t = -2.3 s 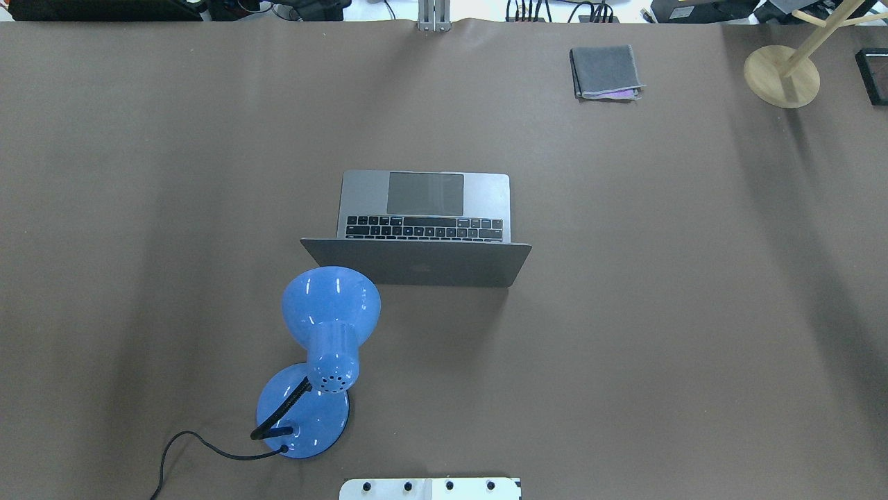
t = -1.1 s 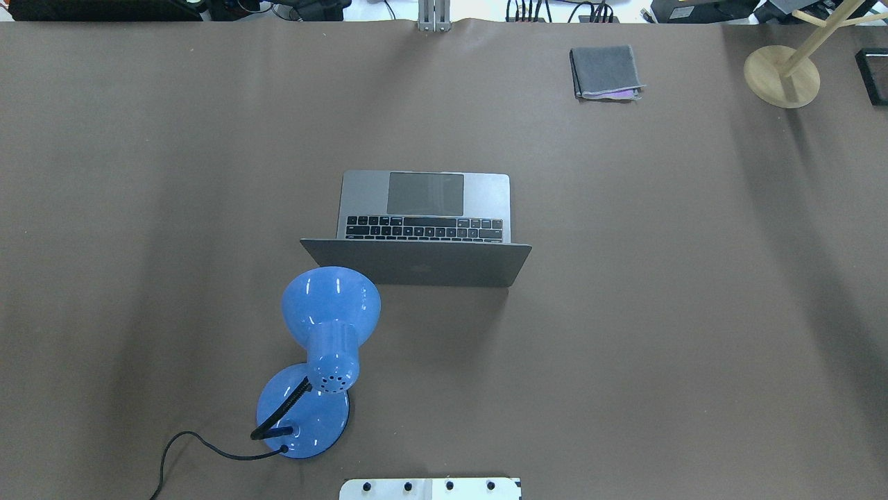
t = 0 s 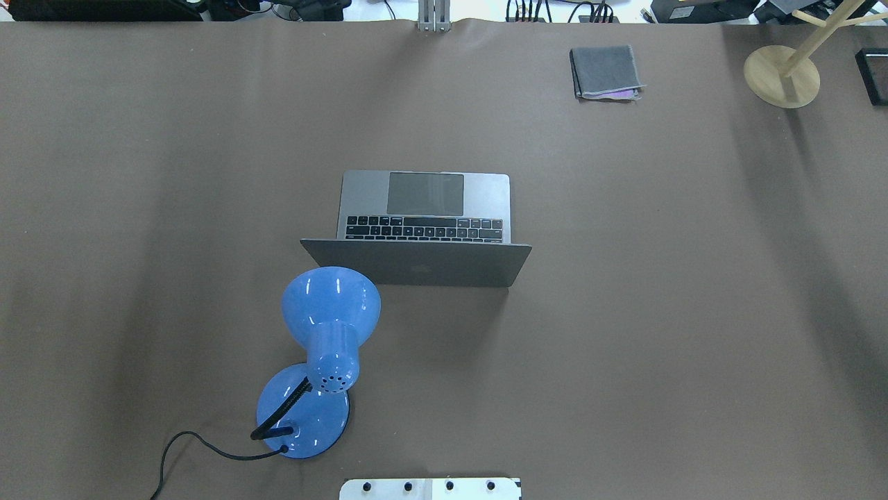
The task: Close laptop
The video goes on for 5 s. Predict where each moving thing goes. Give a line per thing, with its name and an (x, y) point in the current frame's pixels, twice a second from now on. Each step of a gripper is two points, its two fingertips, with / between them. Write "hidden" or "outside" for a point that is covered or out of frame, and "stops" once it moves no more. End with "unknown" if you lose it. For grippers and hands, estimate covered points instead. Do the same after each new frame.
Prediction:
robot's left gripper: outside outside outside (105, 143)/(138, 135) (217, 193)/(217, 193) (249, 237)/(249, 237) (261, 256)/(261, 256) (275, 270)/(275, 270) (287, 278)/(287, 278) (314, 291)/(314, 291) (315, 293)/(315, 293)
robot's right gripper: outside outside (822, 138)/(869, 138) (740, 147)/(774, 148) (699, 193)/(699, 193) (691, 248)/(691, 248) (674, 278)/(674, 278) (620, 293)/(620, 293) (560, 310)/(560, 310) (555, 310)/(555, 310) (543, 294)/(543, 294)

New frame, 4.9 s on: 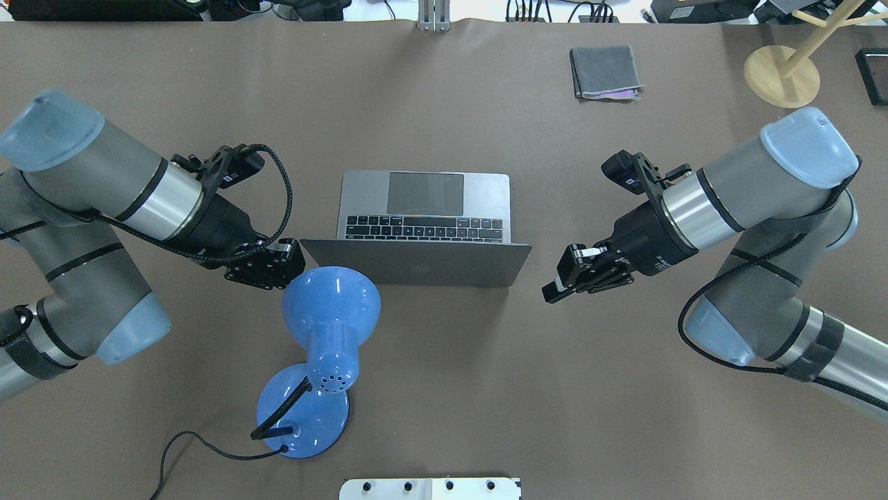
robot's left gripper: (315, 293)/(315, 293) (316, 291)/(316, 291) (315, 274)/(315, 274) (315, 248)/(315, 248) (320, 232)/(320, 232) (321, 225)/(321, 225) (321, 221)/(321, 221) (320, 219)/(320, 219) (319, 217)/(319, 217) (324, 214)/(324, 214) (330, 209)/(330, 209)
robot's right gripper: (546, 297)/(546, 297) (534, 279)/(534, 279) (527, 267)/(527, 267) (531, 244)/(531, 244) (528, 222)/(528, 222) (563, 199)/(563, 199) (555, 231)/(555, 231) (492, 274)/(492, 274) (476, 254)/(476, 254) (487, 238)/(487, 238) (490, 223)/(490, 223)

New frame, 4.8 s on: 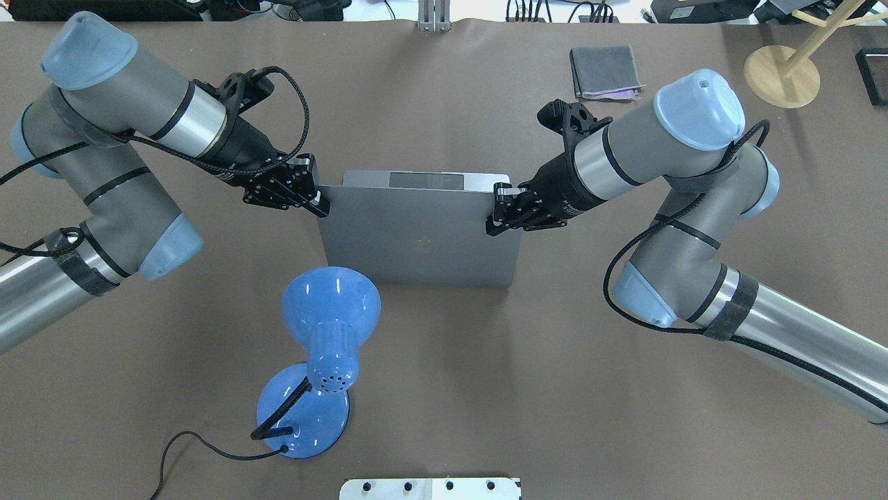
robot's left gripper: (327, 212)/(327, 212) (331, 204)/(331, 204) (335, 197)/(335, 197) (351, 181)/(351, 181) (364, 173)/(364, 173) (367, 172)/(367, 172) (366, 176)/(366, 176) (366, 183)/(366, 183) (367, 189)/(367, 189) (370, 181)/(370, 181) (345, 130)/(345, 130)
robot's right gripper: (488, 230)/(488, 230) (490, 213)/(490, 213) (490, 200)/(490, 200) (486, 193)/(486, 193) (485, 188)/(485, 188) (485, 184)/(485, 184) (490, 189)/(490, 189) (487, 198)/(487, 198) (485, 203)/(485, 203) (484, 190)/(484, 190) (527, 133)/(527, 133)

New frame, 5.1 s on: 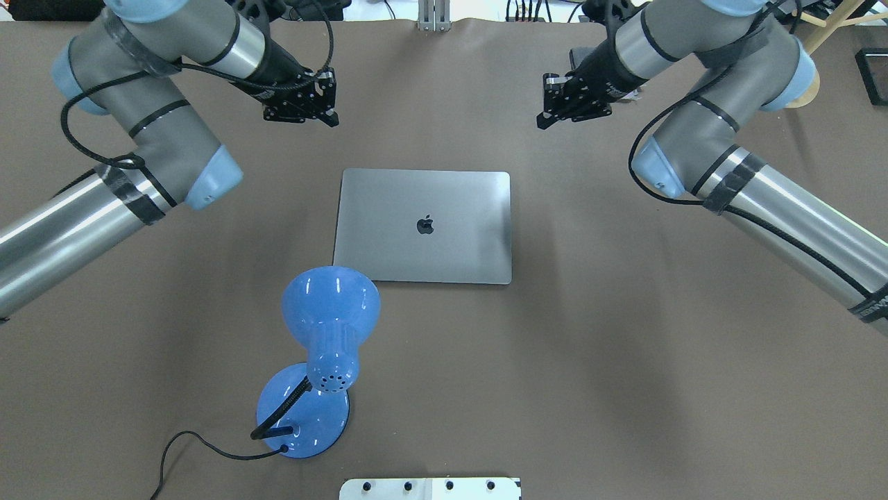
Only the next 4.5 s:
robot's left gripper: (330, 121)/(330, 121) (177, 72)/(191, 68) outside/(42, 57) outside outside outside outside outside stops
robot's right gripper: (540, 125)/(540, 125) (636, 92)/(642, 94) (752, 65)/(790, 64) (866, 86)/outside outside outside outside outside stops

